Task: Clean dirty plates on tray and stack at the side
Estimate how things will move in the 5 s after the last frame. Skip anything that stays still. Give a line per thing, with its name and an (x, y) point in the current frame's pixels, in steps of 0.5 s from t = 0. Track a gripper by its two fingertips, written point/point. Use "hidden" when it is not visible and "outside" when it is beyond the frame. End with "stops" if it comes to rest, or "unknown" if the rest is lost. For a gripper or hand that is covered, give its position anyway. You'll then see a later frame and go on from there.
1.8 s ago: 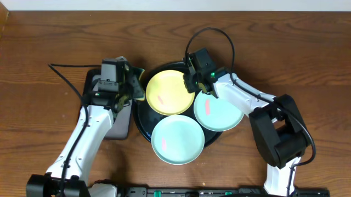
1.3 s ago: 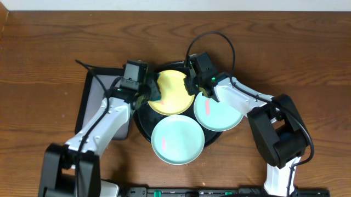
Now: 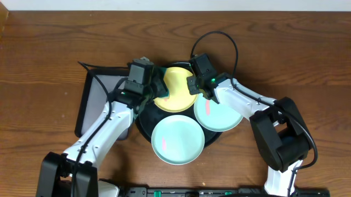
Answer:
green and yellow sponge: (161, 83) (165, 85) (169, 86) (172, 87) (171, 84) (169, 88) (175, 91) (168, 86) (168, 90) (170, 87) (122, 92)
robot's left gripper: (162, 84)/(164, 84) (161, 86)/(162, 86) (164, 92)/(165, 92) (179, 89)/(180, 88) (169, 80)/(170, 80) (166, 92)/(167, 92) (178, 93)/(179, 93) (166, 84)/(167, 83) (167, 90)/(169, 90) (176, 81)/(177, 81) (115, 88)/(117, 87)

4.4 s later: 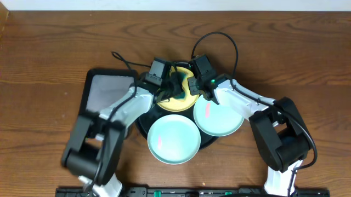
yellow plate: (175, 89) (175, 89) (175, 89) (175, 89) (175, 89) (175, 89) (176, 85) (173, 81) (152, 79) (129, 74) (110, 66)
green and yellow sponge: (179, 86) (132, 91) (108, 98) (109, 103) stops
robot's left gripper: (180, 87)/(181, 86) (128, 83)/(130, 83) (106, 96)/(108, 95) (98, 93)/(115, 90) (82, 80)/(106, 74) (82, 81)/(106, 74) (82, 81)/(106, 74) (81, 74)/(105, 68) (56, 75)/(84, 65) (60, 80)/(87, 71) (70, 101)/(96, 93)
robot's right gripper: (197, 82)/(197, 82) (197, 82)/(197, 82) (196, 82)/(198, 81) (190, 83)/(204, 80) (192, 82)/(201, 80) (196, 81)/(196, 81) (197, 73)/(197, 72) (197, 73)/(197, 73) (177, 68)/(177, 68) (145, 72)/(145, 72) (130, 58)/(130, 58)

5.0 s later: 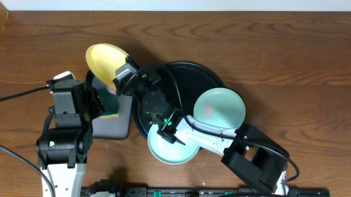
yellow plate: (109, 66) (110, 65) (127, 69) (152, 76) (160, 80) (160, 80) (160, 80) (172, 75) (217, 62) (261, 65) (265, 79)
robot's right gripper: (129, 58)/(129, 58) (127, 58)/(127, 58) (144, 49)/(144, 49) (194, 38)/(194, 38) (273, 54)/(291, 59) (207, 61)/(225, 59) (176, 76)/(182, 73) (187, 56)/(187, 56) (245, 55)/(245, 55) (295, 68)/(295, 68) (289, 83)/(289, 83)

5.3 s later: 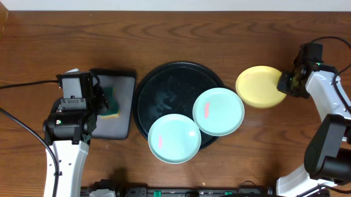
robot's right gripper: (285, 89)/(289, 90) (263, 86)/(281, 90) (245, 85)/(269, 87) (245, 85)/(269, 87) (245, 85)/(269, 87) (245, 85)/(269, 87) (245, 85)/(269, 87) (245, 85)/(269, 87) (251, 77)/(277, 78) (265, 73)/(298, 70) (268, 78)/(305, 72)

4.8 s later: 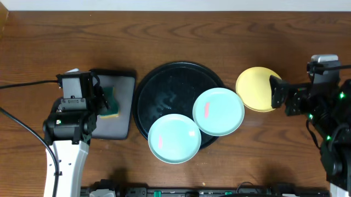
robot's right gripper: (270, 77)/(306, 73) (267, 83)/(305, 75) (256, 101)/(291, 91) (266, 109)/(306, 99) (262, 112)/(300, 104) (255, 110)/(289, 103) (266, 109)/(303, 104) (263, 100)/(300, 94) (248, 63)/(284, 53) (206, 62)/(234, 47) (197, 75)/(221, 58)

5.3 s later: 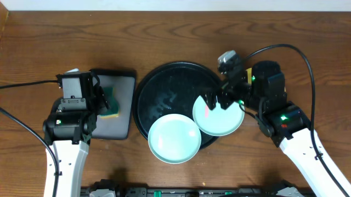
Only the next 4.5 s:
mint green plate: (218, 112) (218, 112) (218, 112) (218, 112) (218, 112) (216, 98) (213, 85) (201, 85) (193, 90) (193, 90)
robot's right gripper: (196, 89)/(217, 72) (225, 99)/(237, 96) (241, 107)/(254, 108) (240, 114)/(249, 114) (242, 113)/(246, 113) (243, 116)/(243, 116) (237, 83)/(237, 83) (218, 89)/(218, 89) (210, 87)/(221, 86) (209, 88)/(223, 86)

